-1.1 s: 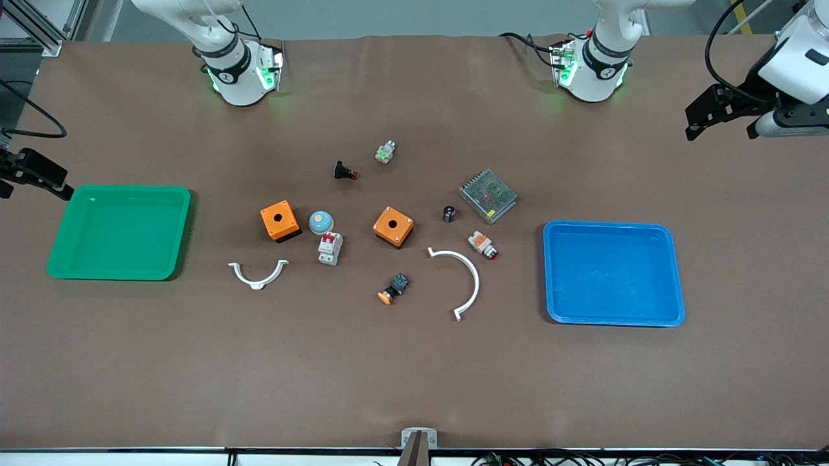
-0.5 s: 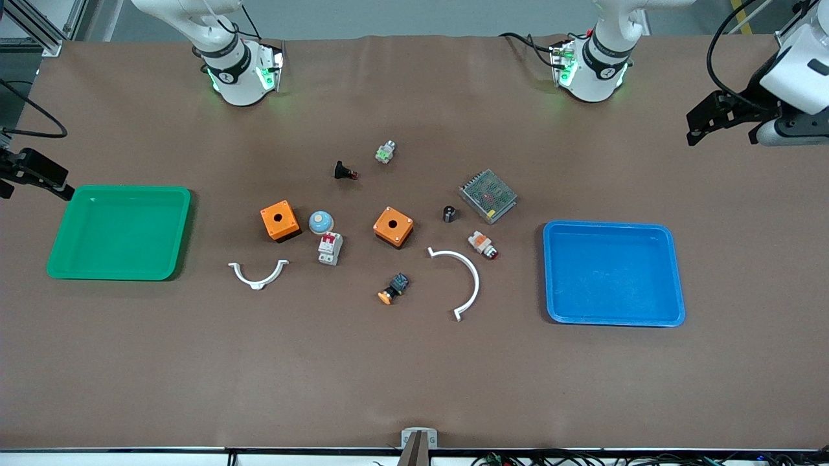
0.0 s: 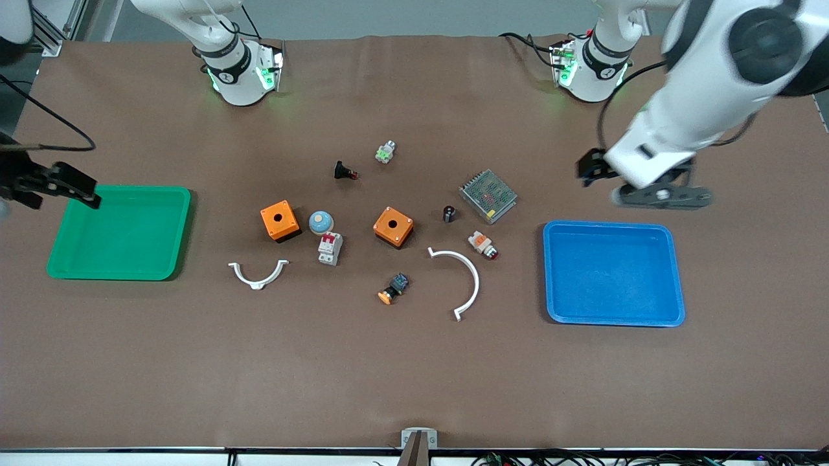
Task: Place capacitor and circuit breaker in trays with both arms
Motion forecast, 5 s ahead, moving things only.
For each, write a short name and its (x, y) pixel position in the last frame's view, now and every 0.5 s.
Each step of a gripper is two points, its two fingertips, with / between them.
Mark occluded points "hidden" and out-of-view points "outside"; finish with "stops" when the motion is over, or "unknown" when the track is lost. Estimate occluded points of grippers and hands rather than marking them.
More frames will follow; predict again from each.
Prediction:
white and red circuit breaker: (330, 249) (330, 249) (330, 249) (330, 249) (330, 249) (330, 249) (330, 249) (330, 249) (325, 246) (281, 235) (176, 215)
robot's left gripper: (585, 184)/(635, 185) (476, 215)/(516, 210) (442, 225)/(472, 217) (440, 224)/(464, 218) (442, 222)/(462, 217) (438, 219)/(457, 214) (440, 216)/(452, 213) (447, 231)/(459, 228) (547, 267)/(561, 263) (607, 266)/(619, 263) (608, 266)/(620, 264)
robot's right gripper: (45, 206)/(99, 205) (167, 229)/(214, 223) (267, 234)/(306, 233) (296, 235)/(332, 238) (302, 237)/(336, 243) (305, 239)/(338, 244) (310, 241)/(342, 245) (318, 242)/(340, 245) (321, 242)/(335, 244) (283, 227)/(299, 230) (166, 208)/(182, 211)

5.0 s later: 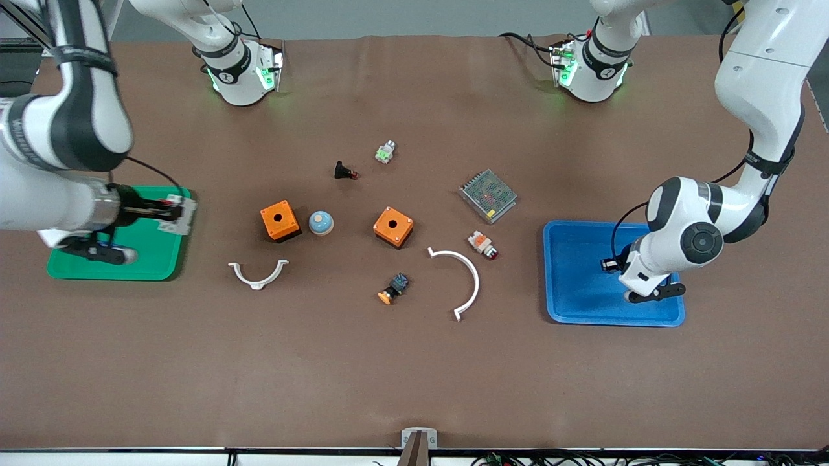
white and red circuit breaker: (176, 215) (99, 217) (95, 228) (111, 233) (118, 234) stops
robot's left gripper: (608, 266)/(620, 264) (610, 277)/(636, 271) (652, 284)/(697, 279) (677, 241)/(732, 236) (690, 188)/(745, 188) (682, 160)/(737, 160) (670, 157)/(725, 158) (675, 157)/(730, 157) (685, 156)/(741, 155) (687, 156)/(745, 155) (682, 155)/(738, 155)
robot's right gripper: (166, 208)/(182, 211) (84, 212)/(100, 212) (82, 223)/(98, 223) (98, 226)/(113, 227) (101, 229)/(123, 230) (86, 230)/(123, 231) (96, 207)/(139, 209) (42, 177)/(94, 180) (1, 175)/(58, 180) (4, 179)/(59, 183) (6, 180)/(61, 185)

